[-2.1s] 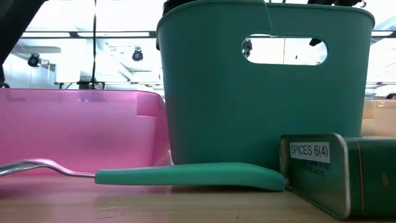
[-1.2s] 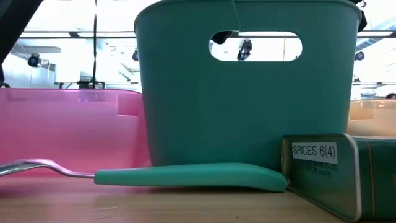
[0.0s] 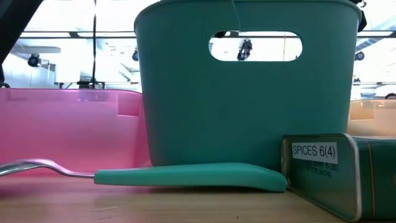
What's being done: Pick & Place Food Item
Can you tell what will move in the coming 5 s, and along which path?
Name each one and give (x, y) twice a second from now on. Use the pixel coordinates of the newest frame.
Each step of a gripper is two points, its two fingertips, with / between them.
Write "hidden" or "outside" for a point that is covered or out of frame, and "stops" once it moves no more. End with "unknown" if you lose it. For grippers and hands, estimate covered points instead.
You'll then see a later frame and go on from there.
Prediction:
robot's left gripper: (178, 77)/(182, 68) (168, 18)/(169, 1) (162, 54)/(164, 52) (156, 113)/(155, 113) (155, 131)/(154, 132) (157, 138)/(156, 139) (154, 144)/(153, 145) (154, 134)/(154, 134) (164, 131)/(162, 131) (159, 142)/(156, 142) (156, 143)/(155, 142)
robot's right gripper: (297, 34)/(308, 46) (298, 34)/(308, 46) (298, 33)/(308, 46) (304, 27)/(314, 42) (308, 21)/(319, 39) (306, 20)/(317, 38) (305, 18)/(316, 36) (305, 17)/(316, 36) (304, 16)/(316, 35) stops

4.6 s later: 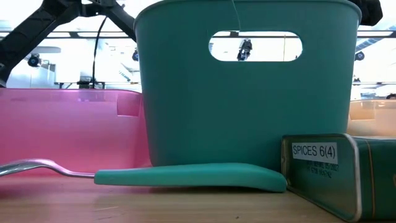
robot's left gripper: (159, 142)/(156, 142) (156, 143)/(155, 143) (152, 138)/(149, 137) (162, 137)/(156, 138) (157, 144)/(152, 145) (153, 145)/(153, 145) (155, 139)/(155, 139) (154, 119)/(154, 119) (138, 75)/(138, 75) (120, 48)/(120, 48) (90, 87)/(90, 87)
robot's right gripper: (303, 14)/(315, 34) (303, 14)/(315, 34) (306, 12)/(317, 32) (306, 11)/(317, 32) (305, 11)/(317, 32) (305, 11)/(317, 32) (305, 10)/(316, 31) (304, 9)/(314, 30) (304, 7)/(312, 29) (304, 5)/(309, 27) (305, 13)/(307, 33)

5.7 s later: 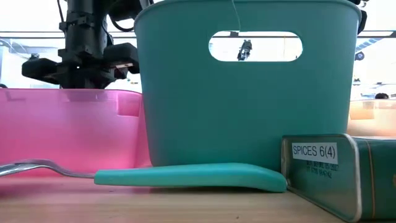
green plastic basket: (247, 85) (247, 85) (247, 85) (247, 85) (247, 85) (247, 85) (247, 85) (248, 85) (259, 85) (276, 85) (279, 85)
robot's left gripper: (86, 121)/(86, 121) (78, 139)/(78, 139) (67, 149)/(67, 149) (69, 149)/(70, 149) (61, 146)/(76, 146) (106, 97)/(118, 92) (138, 79)/(140, 77) (155, 85)/(157, 84) (171, 76)/(173, 73) (162, 67)/(163, 65) (131, 54)/(131, 51)
robot's right gripper: (305, 23)/(308, 42) (305, 25)/(308, 44) (306, 25)/(308, 43) (306, 24)/(308, 43) (307, 24)/(309, 43) (305, 21)/(307, 41) (300, 17)/(308, 39) (286, 10)/(296, 36) outside/(283, 13) outside outside

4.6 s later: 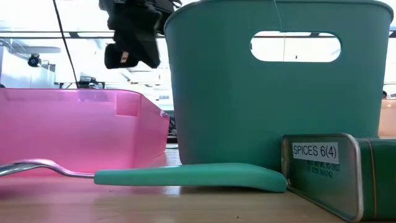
robot's left gripper: (153, 66)/(154, 64) (124, 50)/(124, 48) (99, 79)/(99, 78) (56, 108)/(58, 108) (48, 136)/(50, 136) (46, 143)/(59, 142) (49, 145)/(65, 145) (45, 151)/(56, 151) (52, 151)/(53, 151) (57, 147)/(57, 147) (60, 141)/(60, 141)

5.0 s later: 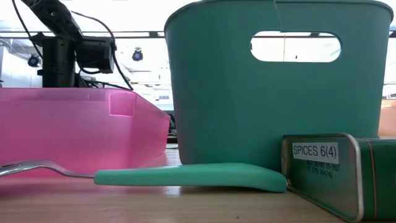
gray metal utensil: hidden hidden (68, 62) (67, 63) (59, 81) hidden hidden hidden hidden hidden hidden
robot's left gripper: (60, 141)/(60, 141) (67, 120)/(67, 120) (94, 61)/(94, 61) (93, 72)/(93, 72) (101, 99)/(101, 99) (94, 121)/(95, 121) (89, 138)/(89, 138) (86, 140)/(86, 140) (80, 149)/(80, 149) (77, 153)/(79, 153) (69, 150)/(87, 149)

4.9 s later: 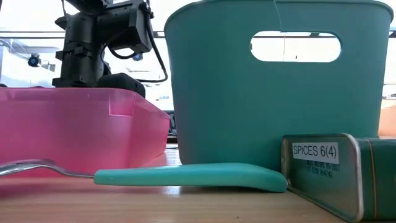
robot's left gripper: (70, 152)/(85, 151) (77, 117)/(97, 109) outside/(2, 62) outside outside outside outside outside outside outside outside

